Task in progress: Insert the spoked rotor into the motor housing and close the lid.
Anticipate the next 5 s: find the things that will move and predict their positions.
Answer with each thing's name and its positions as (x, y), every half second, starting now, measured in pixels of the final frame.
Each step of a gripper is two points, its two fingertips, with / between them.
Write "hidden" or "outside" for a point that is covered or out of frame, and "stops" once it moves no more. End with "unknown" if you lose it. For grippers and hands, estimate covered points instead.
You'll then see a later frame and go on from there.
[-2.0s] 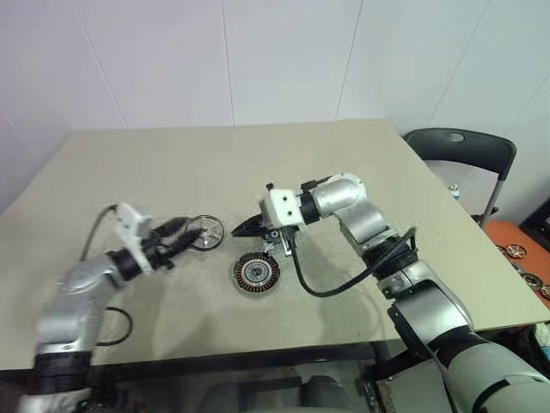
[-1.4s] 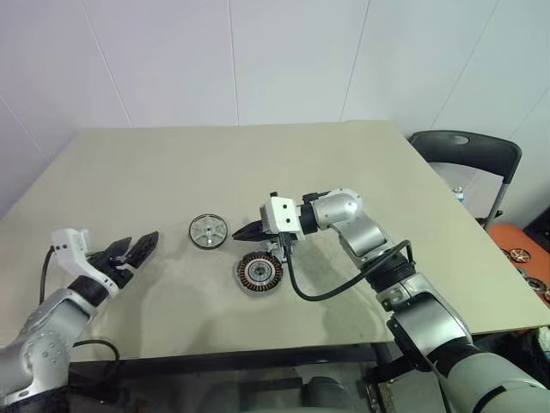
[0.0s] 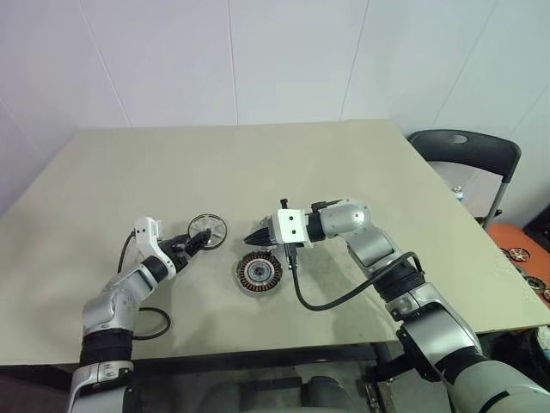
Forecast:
spoked metal rotor: (207, 231) (210, 230) (211, 227) (210, 222) (210, 222) (222, 233) (247, 244) (258, 248) (264, 253) (267, 258) (262, 258)
left gripper: (205, 233)/(211, 230) (213, 231)/(219, 228) (213, 232)/(218, 231) (211, 230)/(214, 228) (211, 231)/(214, 229) (221, 244)/(223, 241) (243, 255)/(245, 252) (254, 258)/(256, 256) (262, 262)/(263, 259) (265, 267)/(267, 264) (254, 264)/(256, 262)
right gripper: (243, 239)/(244, 242) (244, 240)/(244, 242) (244, 241)/(245, 244) (245, 241)/(246, 244) (254, 229)/(256, 232) (285, 220)/(287, 222) (309, 237)/(310, 240) (311, 245)/(312, 247) stops

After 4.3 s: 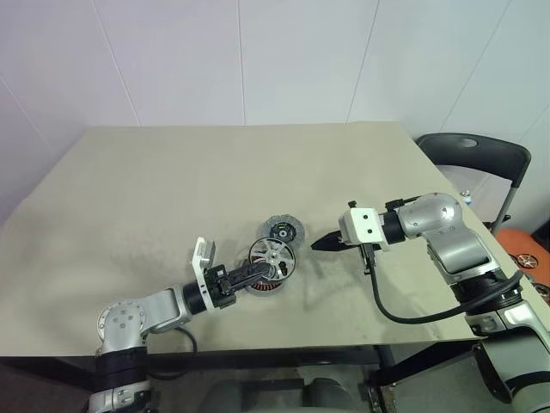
spoked metal rotor: (272, 260) (261, 256) (262, 261) (263, 267) (264, 270) (264, 270) (264, 270) (260, 270) stops
left gripper: (269, 268)/(271, 266) (259, 264)/(260, 262) (247, 263)/(250, 262) (236, 263)/(241, 263) (213, 253)/(222, 259) (205, 250)/(215, 268) (210, 256)/(218, 280) (216, 261)/(223, 287) (213, 260)/(219, 288) stops
right gripper: (311, 246)/(312, 249) (311, 246)/(312, 249) (309, 245)/(310, 247) (307, 243)/(308, 245) (293, 241)/(294, 243) (277, 239)/(278, 241) (297, 232)/(298, 234) (300, 244)/(302, 246) (280, 256)/(289, 261) (272, 263)/(287, 270) (272, 273)/(289, 280)

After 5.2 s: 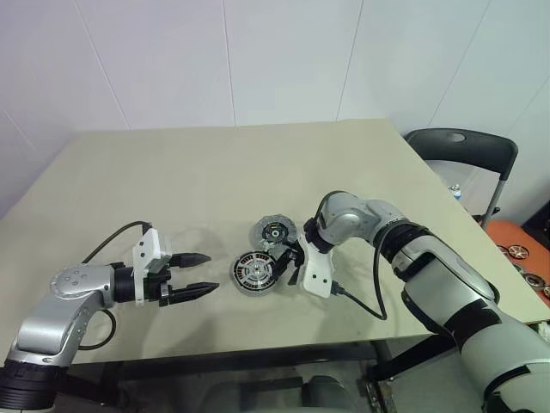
spoked metal rotor: (255, 270) (256, 284) (252, 261) (277, 244) (272, 255) (260, 256) (263, 255) (268, 253) stops
motor housing with copper coils: (254, 274) (253, 286) (249, 265) (274, 249) (272, 257) (260, 257) (263, 257) (267, 256) stops
round grey motor lid: (275, 233) (240, 246) (262, 236) (301, 236) (313, 248) (302, 246) (307, 246) (313, 247) stops
left gripper: (211, 258)/(219, 285) (212, 262)/(220, 287) (217, 260)/(225, 286) (221, 259)/(229, 284) (227, 257)/(235, 282) (228, 263)/(238, 288) (227, 260)/(236, 284) (224, 255)/(233, 279) (223, 244)/(232, 266) (225, 245)/(233, 267) (224, 249)/(233, 271)
right gripper: (272, 276)/(289, 284) (273, 278)/(280, 282) (269, 268)/(276, 274) (287, 257)/(294, 262) (277, 266)/(284, 269) (262, 268)/(270, 269) (265, 247)/(270, 247) (275, 217)/(276, 220) (319, 211)/(321, 213) (340, 226)/(342, 229) (327, 248)/(329, 250)

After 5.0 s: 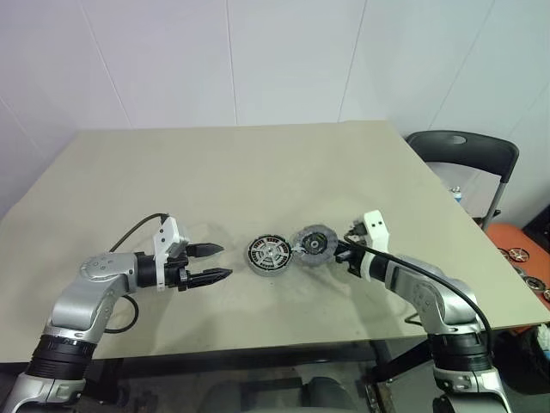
round grey motor lid: (315, 244) (286, 231) (278, 237) (269, 248) (266, 252) stops
left gripper: (224, 249)/(233, 271) (224, 248)/(233, 270) (224, 245)/(234, 268) (222, 245)/(232, 267) (220, 248)/(230, 269) (222, 245)/(232, 267) (218, 241)/(229, 261) (215, 238)/(225, 261) (203, 237)/(212, 259) stops
right gripper: (327, 248)/(329, 250) (292, 237)/(293, 238) (261, 221)/(262, 224) (247, 232)/(247, 235) (230, 228)/(231, 231) (233, 196)/(234, 199) (269, 216)/(266, 238) (269, 242)/(272, 262) (266, 235)/(269, 262) (262, 233)/(262, 270) (261, 231)/(255, 266)

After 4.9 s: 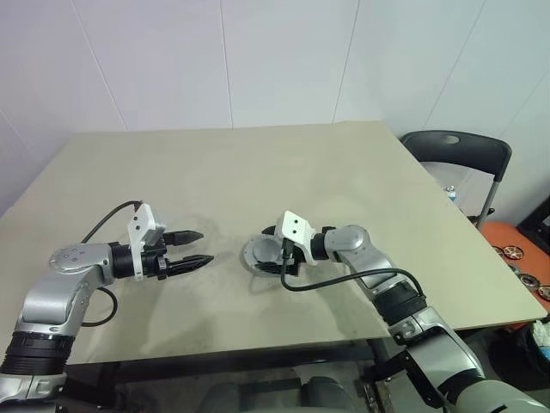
left gripper: (204, 236)/(214, 257) (206, 236)/(216, 258) (209, 237)/(219, 258) (212, 239)/(221, 260) (212, 240)/(222, 262) (213, 242)/(223, 263) (214, 241)/(224, 263) (201, 239)/(211, 260) (207, 231)/(216, 247) (227, 233)/(234, 244) (254, 237)/(255, 240)

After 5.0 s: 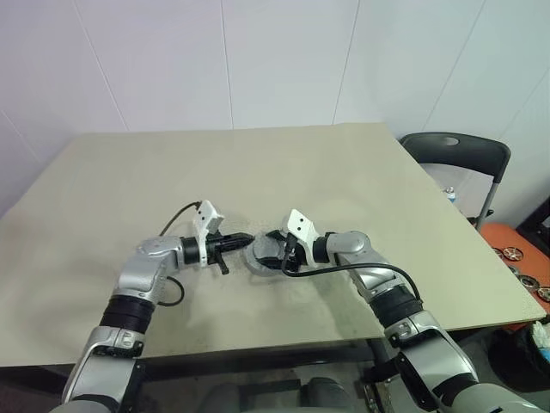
left gripper: (253, 237)/(254, 239) (266, 245)/(266, 248) (267, 248)/(268, 250) (268, 248)/(269, 250) (270, 247)/(271, 249) (271, 247)/(272, 248) (267, 248)/(267, 250) (260, 250)/(260, 253) (258, 250)/(258, 252) (255, 250)/(255, 252) (254, 247)/(254, 249)
right gripper: (266, 235)/(256, 260) (266, 235)/(257, 260) (266, 235)/(256, 260) (270, 231)/(258, 259) (273, 216)/(268, 234) (279, 220)/(281, 221) (290, 251)/(290, 252) (286, 260)/(286, 261) (276, 259)/(277, 261) (266, 258)/(267, 260) (263, 255)/(264, 256)

